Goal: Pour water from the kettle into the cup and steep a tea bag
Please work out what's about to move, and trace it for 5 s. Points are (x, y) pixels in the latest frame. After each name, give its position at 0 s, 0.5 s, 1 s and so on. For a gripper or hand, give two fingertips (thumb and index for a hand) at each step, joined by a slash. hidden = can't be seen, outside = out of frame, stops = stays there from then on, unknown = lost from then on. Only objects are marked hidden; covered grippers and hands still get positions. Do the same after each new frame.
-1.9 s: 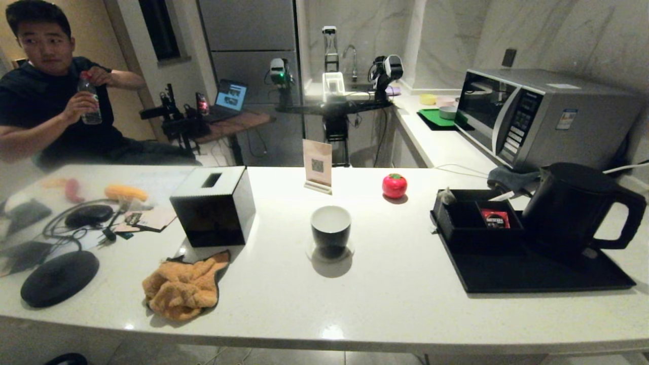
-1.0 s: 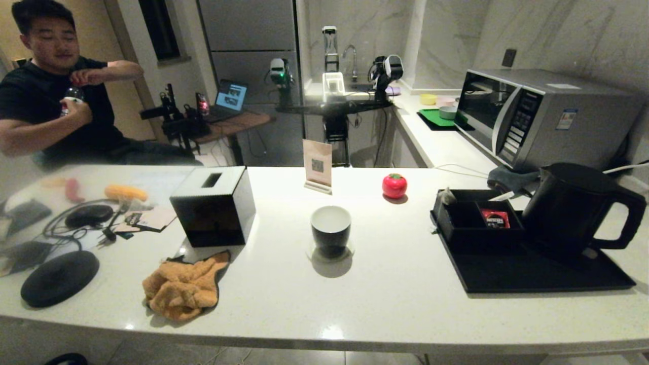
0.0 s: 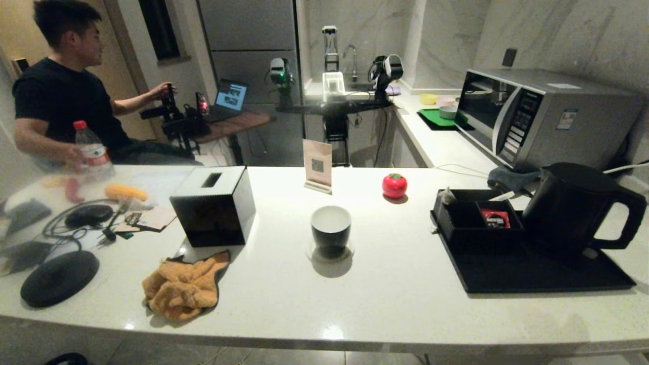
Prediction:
hand on the right: (88, 150)/(93, 160) (173, 108)/(181, 115) (204, 97)/(211, 102) (204, 93)/(210, 99) (202, 85)/(209, 90) (207, 72)/(214, 79) (219, 57)/(226, 65) (229, 55)/(235, 63) (240, 60)/(244, 69) (246, 65)/(250, 73) (249, 67)/(253, 74)
robot's right gripper: outside outside outside (642, 249)/outside (619, 242)/outside (608, 227)/outside (600, 222)/outside (599, 214)/outside (607, 214)/outside (606, 210)/outside (601, 207)/outside

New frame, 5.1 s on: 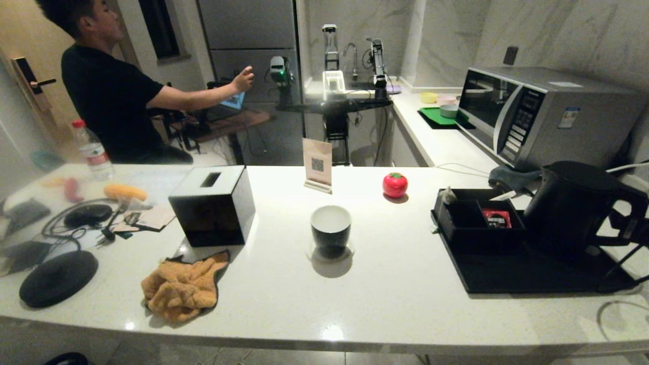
black electric kettle: (578, 209) (578, 208) (578, 207) (579, 207) (582, 208) (585, 209) (587, 209) (586, 205) (585, 199) (586, 194) (581, 189)
hand on the right: (249, 67)/(253, 74) (251, 66)/(255, 73) (253, 67)/(257, 74) (249, 65)/(253, 72) (237, 59)/(242, 67) (222, 59)/(228, 67) (214, 66)/(219, 75) (214, 69)/(218, 77) (212, 68)/(216, 76) (212, 73)/(216, 80) (215, 73)/(219, 82)
robot's right gripper: (599, 205)/outside (595, 203)/outside (598, 193)/outside (599, 188)/outside (609, 188)/(646, 195) (620, 189)/(637, 193) (623, 188)/(640, 192) (626, 177)/(644, 181) (630, 168)/(648, 172) (638, 159)/outside (635, 153)/outside

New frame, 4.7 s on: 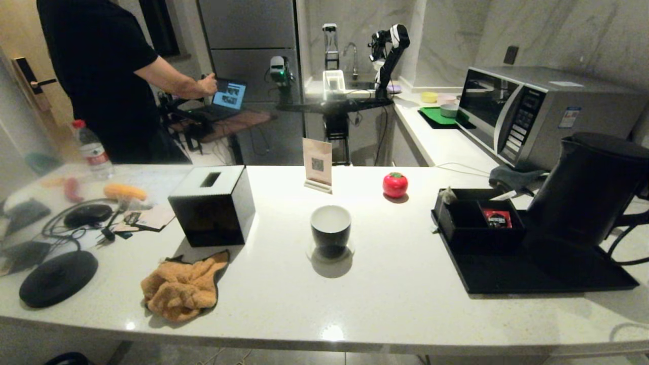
black electric kettle: (587, 192) (574, 187) (547, 193) (519, 198) (493, 203) (472, 207) (456, 200) (435, 201) (418, 204) (405, 207) (397, 211)
hand on the right: (212, 75)/(216, 82) (218, 72)/(223, 81) (226, 72)/(231, 81) (237, 73)/(241, 82) (248, 77)/(251, 86) (256, 82)/(259, 89) (257, 81)/(260, 89) (257, 78)/(260, 87) (254, 77)/(258, 83) (244, 73)/(249, 77) (231, 68)/(235, 74)
hand on the left: outside (177, 87)/(178, 97) (185, 84)/(187, 94) (192, 83)/(196, 92) (197, 84)/(201, 92) outside outside outside outside outside outside
robot's right gripper: (642, 158)/outside (624, 151)/(643, 154) (579, 151)/(598, 153) (553, 150)/(572, 151) (524, 151)/(543, 150) (503, 147)/(523, 145) (482, 141)/(501, 139) (452, 144)/(469, 140) (438, 148)/(454, 142) (418, 146)/(433, 139) (406, 148)/(420, 141)

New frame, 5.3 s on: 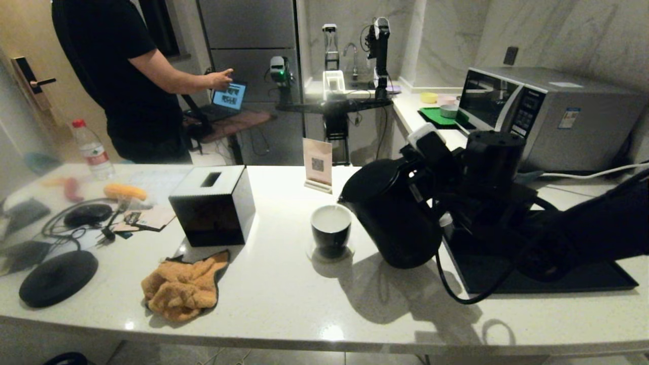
hand on the right: (231, 70)/(232, 79) (238, 72)/(239, 81) (244, 75)/(245, 83) (251, 77)/(252, 85) (252, 79)/(253, 87) (253, 80)/(254, 88) (253, 80)/(253, 88) (251, 79)/(253, 87) (244, 72)/(247, 80) (234, 71)/(239, 80) (232, 76)/(237, 86)
robot's right gripper: (403, 152)/(416, 144) (398, 158)/(411, 149) (397, 160)/(409, 150) (397, 161)/(409, 151) (395, 157)/(406, 147) (394, 153)/(405, 143) stops

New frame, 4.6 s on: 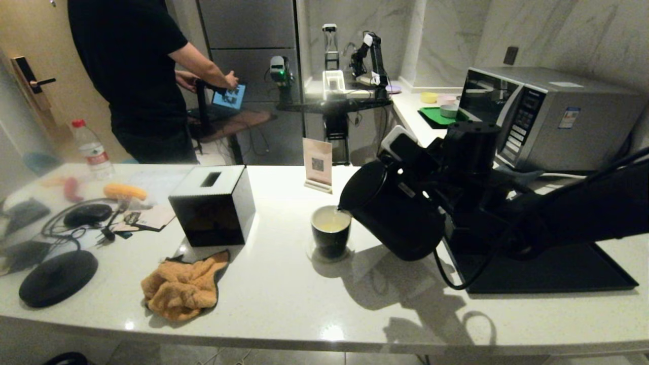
black electric kettle: (392, 210) (389, 209) (383, 198) (410, 173) (458, 140) (529, 143) (579, 154) (593, 172) (591, 190) (586, 205) (582, 212)
hand on the right: (233, 72)/(238, 81) (231, 77)/(236, 87) (231, 81)/(235, 91) (230, 80)/(235, 90) (230, 77)/(235, 86) (229, 70)/(234, 79) (230, 66)/(235, 74) (233, 71)/(237, 80) (235, 79)/(237, 88) (236, 83)/(238, 92) (238, 87)/(237, 96)
robot's right gripper: (392, 149)/(402, 138) (393, 149)/(404, 139) (395, 145)/(408, 136) (413, 114)/(428, 109) (492, 92)/(510, 91) (593, 102)/(613, 104) (643, 125)/outside outside outside (638, 178)/outside (624, 190)/(644, 195)

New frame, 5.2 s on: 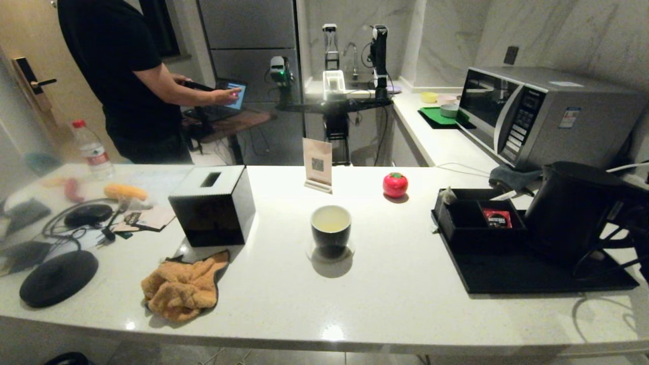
hand on the right: (239, 89)/(237, 97) (241, 91)/(239, 98) (243, 92)/(240, 99) (244, 93)/(241, 100) (243, 93)/(240, 100) (240, 89)/(239, 97) (237, 79)/(238, 89) (233, 74)/(237, 84) (235, 77)/(239, 86) stops
hand on the left: (187, 77)/(192, 82) (190, 77)/(195, 82) (192, 77)/(197, 82) (193, 77)/(198, 82) (192, 77)/(197, 82) outside outside (190, 86)/(194, 93) (196, 83)/(198, 93) (201, 82)/(202, 93) (202, 82)/(203, 93)
robot's right gripper: (623, 191)/(642, 196) (621, 192)/(640, 197) (618, 199)/(637, 204) (612, 200)/(643, 209) (605, 199)/outside (605, 212)/outside (617, 242)/outside outside outside (620, 271)/(622, 271) (568, 215)/(570, 214)

